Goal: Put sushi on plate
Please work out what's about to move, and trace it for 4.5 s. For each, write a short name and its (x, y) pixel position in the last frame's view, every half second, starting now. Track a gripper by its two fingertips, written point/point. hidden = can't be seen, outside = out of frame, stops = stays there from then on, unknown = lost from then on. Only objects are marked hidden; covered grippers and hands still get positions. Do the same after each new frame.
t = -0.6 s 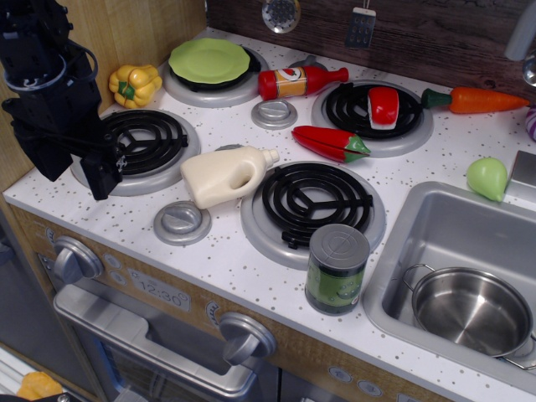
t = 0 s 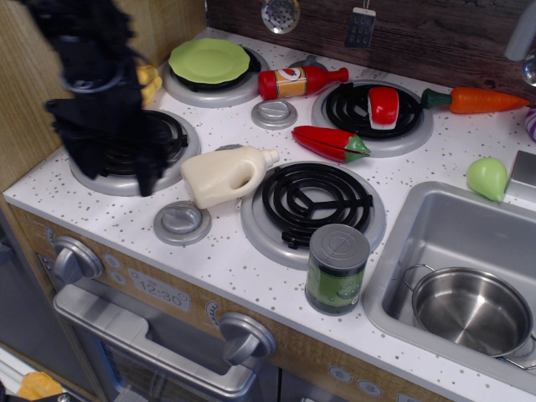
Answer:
red and white sushi: (383, 108) (383, 108) (383, 108) (383, 108) (383, 108) (382, 107) (368, 102) (335, 95) (302, 89) (236, 58)
black gripper: (90, 178)/(147, 195) (181, 153)/(241, 170) (271, 129)/(335, 144) (330, 116)/(394, 129) (350, 114)/(411, 125) (347, 117)/(403, 127) (343, 111)/(391, 121) (314, 101)/(356, 111) (285, 90)/(321, 100) (220, 58)/(255, 72)

